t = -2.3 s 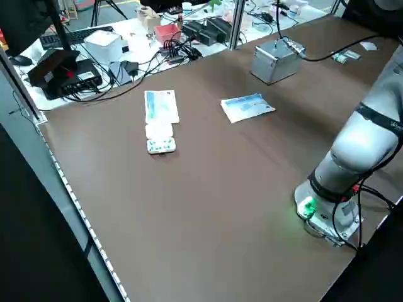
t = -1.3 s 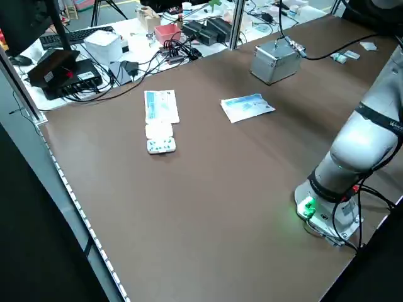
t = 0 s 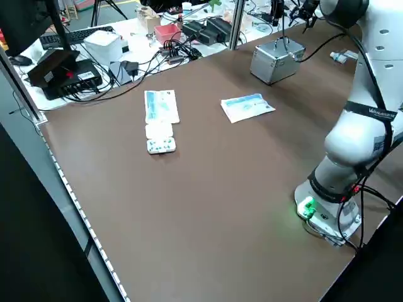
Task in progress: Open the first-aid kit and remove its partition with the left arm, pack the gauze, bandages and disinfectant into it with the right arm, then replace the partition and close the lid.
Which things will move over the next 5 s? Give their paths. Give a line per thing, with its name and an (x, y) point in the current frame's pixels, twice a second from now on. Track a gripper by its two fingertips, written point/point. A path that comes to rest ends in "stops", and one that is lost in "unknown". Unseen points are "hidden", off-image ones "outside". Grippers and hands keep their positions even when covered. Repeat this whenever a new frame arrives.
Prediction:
left gripper: (289, 26)/(303, 33) (284, 34)/(299, 41) (280, 38)/(295, 45) (278, 39)/(293, 46) (278, 39)/(292, 46) (278, 40)/(292, 47) (278, 40)/(291, 46) (280, 40)/(289, 45) (282, 41)/(287, 45) stops

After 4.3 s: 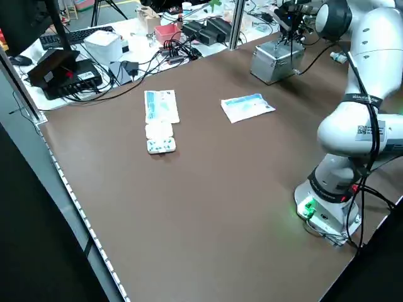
silver first-aid kit lid: (280, 50) (281, 50) (281, 49) (283, 48) (285, 46) (287, 45) (290, 45) (292, 45) stops
left gripper: (283, 42)/(286, 44) (283, 41)/(286, 43) (283, 40)/(286, 42) (286, 39)/(289, 41) (289, 38)/(292, 40) (292, 37)/(295, 39) (296, 38)/(299, 40) (300, 38)/(303, 40) (302, 40)/(307, 42) (304, 42)/(311, 46) (304, 44)/(315, 50)

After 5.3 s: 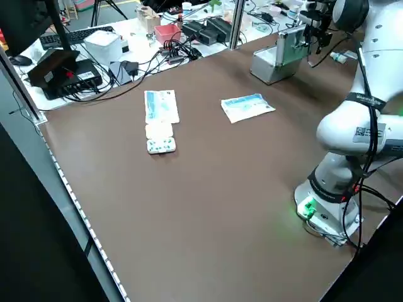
left gripper: (304, 46)/(317, 53) (306, 49)/(320, 57) (307, 50)/(322, 58) (308, 51)/(322, 59) (308, 51)/(323, 59) (303, 48)/(317, 55) (295, 44)/(308, 50) (287, 39)/(299, 44) (293, 31)/(306, 36) (300, 23)/(315, 28) (284, 24)/(296, 20)

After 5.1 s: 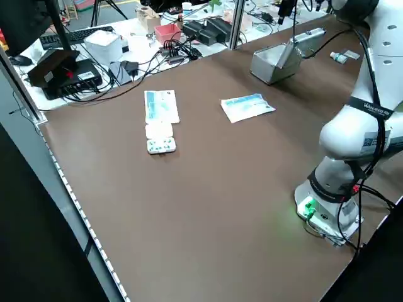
left gripper: (279, 25)/(291, 18) (275, 30)/(287, 24) (271, 36)/(284, 29) (268, 38)/(281, 31) (266, 40)/(279, 33) (268, 45)/(281, 38) (270, 50)/(281, 43) (270, 52)/(281, 45) (270, 55)/(281, 48) (271, 58)/(281, 51) (272, 61)/(281, 53)

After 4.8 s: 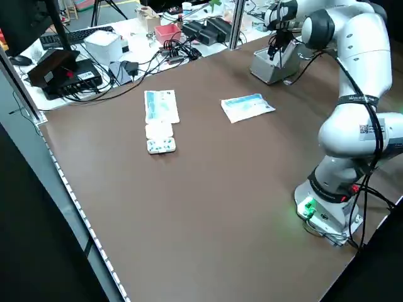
white partition tray: (276, 57) (276, 57) (276, 57) (276, 57) (276, 57) (276, 57) (276, 57) (277, 56) (277, 56) (274, 49) (271, 39)
left gripper: (271, 60)/(281, 53) (272, 61)/(281, 54) (273, 62)/(281, 56) (275, 62)/(280, 57) (276, 61)/(279, 57) (276, 61)/(279, 58) (277, 61)/(279, 58) (277, 60)/(279, 58) (278, 59)/(279, 57) (275, 52)/(276, 50) (270, 43)/(272, 41)

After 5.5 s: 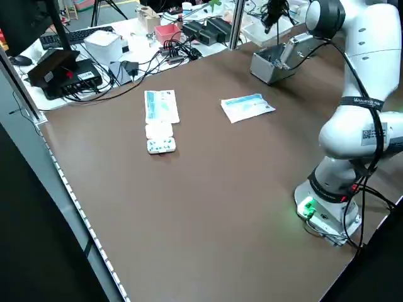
white partition tray: (267, 31) (252, 31) (234, 49) (225, 60) (218, 68) (218, 71) stops
left gripper: (266, 34)/(268, 32) (250, 33)/(252, 32) (232, 51)/(234, 49) (223, 62)/(225, 60) (216, 68)/(219, 66) (213, 65)/(219, 62) (210, 63)/(220, 59) outside outside outside (344, 51)/(349, 48)

